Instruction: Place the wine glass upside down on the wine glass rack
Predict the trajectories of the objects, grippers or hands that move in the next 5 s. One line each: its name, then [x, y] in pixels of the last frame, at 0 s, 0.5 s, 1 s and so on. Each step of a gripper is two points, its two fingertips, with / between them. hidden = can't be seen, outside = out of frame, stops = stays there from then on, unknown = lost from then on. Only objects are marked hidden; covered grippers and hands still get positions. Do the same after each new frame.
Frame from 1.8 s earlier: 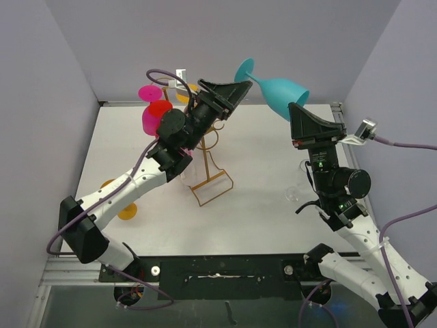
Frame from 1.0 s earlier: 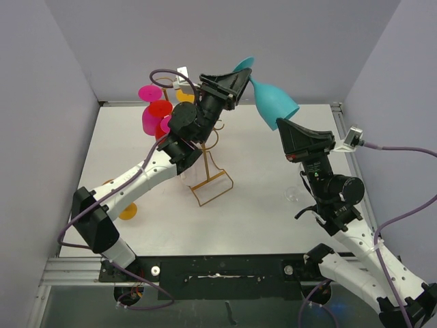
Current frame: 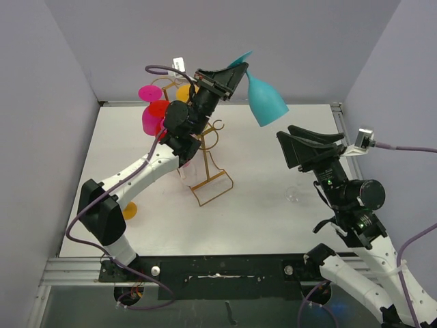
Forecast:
teal wine glass: [262, 93] [255, 104] [247, 123] [244, 133] [243, 133] [248, 127] [251, 119] [237, 117] [225, 115] [220, 116] [217, 119]
robot's left gripper: [245, 63]/[245, 63] [249, 67]/[249, 67] [250, 94]/[250, 94] [250, 106]/[250, 106] [248, 109]/[248, 109] [222, 101]/[227, 109] [159, 103]/[171, 109] [145, 114]/[160, 119] stops
robot's right gripper: [280, 129]/[289, 125] [286, 122]/[302, 116] [247, 115]/[259, 109] [241, 115]/[245, 113] [238, 118]/[239, 117] [254, 105]/[256, 104] [254, 99]/[256, 98] [229, 108]/[230, 106] [217, 103]/[218, 101] [212, 108]/[212, 106] [208, 111]/[209, 110]

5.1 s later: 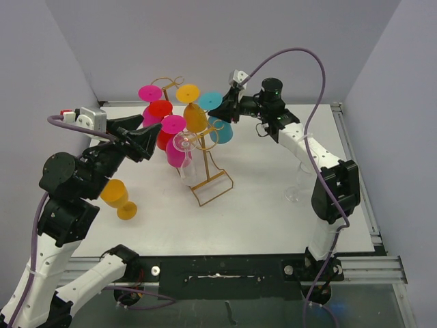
teal wine glass: [217, 120] [212, 122] [206, 123] stops
robot's left gripper: [144, 115]/[159, 121] [145, 116]/[159, 122] [144, 116]/[159, 122] [144, 116]/[159, 122] [144, 116]/[159, 122] [147, 120]/[162, 127] [160, 133]/[175, 142] [164, 133]/[179, 145] [170, 133]/[183, 146] [174, 132]/[187, 145] [181, 128]/[192, 141]
robot's right gripper: [208, 112]/[208, 110] [203, 114]/[204, 112] [202, 115]/[203, 111] [202, 116]/[204, 109] [212, 114]/[218, 103] [235, 110]/[246, 102] [288, 148]/[306, 151] [295, 168]/[307, 172] [296, 164]/[307, 167] [295, 162]/[302, 164] [299, 164]/[302, 165]

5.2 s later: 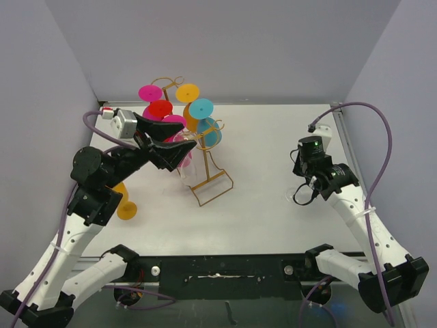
clear champagne flute: [301, 179] [301, 166] [306, 126] [308, 106] [301, 107] [295, 108] [289, 107] [272, 110] [266, 124] [262, 135] [261, 135]
robot's left gripper: [184, 125]/[194, 138] [202, 108]/[208, 118] [255, 106]/[261, 106] [269, 93]/[274, 86] [280, 88]/[282, 82] [275, 79]/[275, 78] [272, 74]/[272, 74] [268, 77]/[268, 77] [277, 110]/[278, 110] [276, 115]/[276, 116] [274, 116]/[274, 116]
robot's right gripper: [300, 164]/[301, 164] [305, 155]/[305, 155] [326, 122]/[326, 122] [334, 115]/[334, 115] [323, 118]/[323, 118] [319, 126]/[319, 126] [314, 132]/[317, 132] [302, 147]/[319, 144] [271, 137]/[286, 127] [263, 131]/[272, 124] [255, 128]/[259, 124]

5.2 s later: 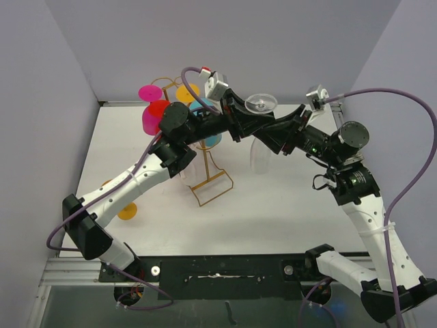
clear champagne flute: [261, 135] [262, 134] [267, 128] [244, 132] [233, 130] [225, 135] [222, 138] [219, 142] stops
robot's left gripper: [274, 116]/[274, 116] [271, 117]/[274, 125] [206, 104]/[216, 113] [131, 118]/[149, 123] [131, 122]/[150, 126] [131, 123]/[149, 127] [131, 123]/[150, 127] [128, 124]/[149, 127] [127, 138]/[152, 137] [113, 148]/[131, 142] [110, 170]/[122, 164]
robot's right gripper: [254, 128]/[256, 125] [258, 128]/[260, 126] [268, 117]/[271, 116] [239, 125]/[241, 123] [229, 122]/[231, 121] [221, 128]/[223, 126] [217, 132]/[218, 131] [215, 136]/[217, 134] [213, 142]/[219, 136] [222, 150]/[236, 138] [242, 153]/[259, 144]

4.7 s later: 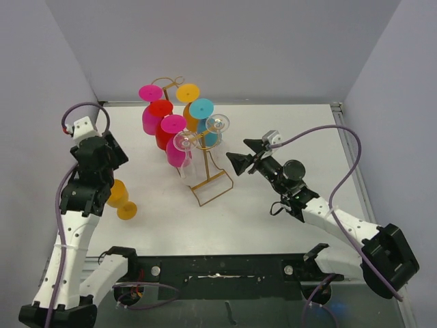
orange wine glass: [117, 197] [117, 197] [117, 197] [109, 186] [82, 150] [93, 112] [128, 94] [159, 88] [189, 83] [197, 86] [240, 85]
robot's left gripper: [102, 156]/[117, 149] [112, 174]/[123, 168] [119, 185]/[122, 183] [112, 178]/[112, 178] [85, 142]/[85, 142] [84, 111]/[84, 111] [127, 84]/[127, 84] [151, 83]/[151, 83] [171, 91]/[171, 91] [178, 101]/[179, 102] [172, 96]/[177, 102]
robot's right gripper: [229, 152]/[243, 141] [246, 153]/[263, 146] [248, 156]/[266, 151] [250, 154]/[268, 149] [250, 143]/[266, 141] [244, 123]/[256, 122] [213, 100]/[219, 103] [202, 78]/[204, 85] [207, 67]/[208, 72] [210, 71]/[210, 72] [250, 68]/[251, 68]

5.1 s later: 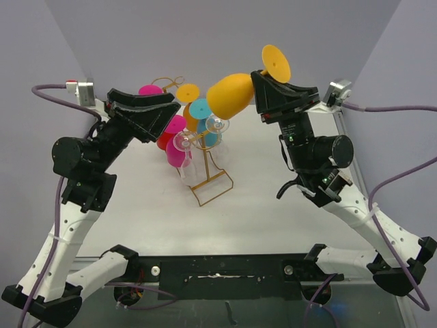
orange wine glass: [244, 85] [257, 112] [254, 119] [250, 121] [248, 108] [231, 62] [206, 56] [196, 68] [192, 77] [187, 85] [182, 87]
robot's left gripper: [173, 95]/[177, 101] [217, 93]/[220, 95] [234, 102]/[239, 100] [241, 112]/[241, 111] [243, 100]/[243, 100] [224, 49]/[224, 49] [202, 42]/[202, 42] [193, 51]/[193, 51] [188, 63]/[188, 63] [183, 68]/[183, 68] [179, 70]/[179, 70]
robot's right gripper: [255, 71]/[257, 71] [254, 103]/[257, 102] [255, 113]/[257, 112] [246, 116]/[247, 114] [246, 122]/[263, 108] [267, 133]/[291, 117] [267, 138]/[291, 123] [263, 142]/[285, 127] stops

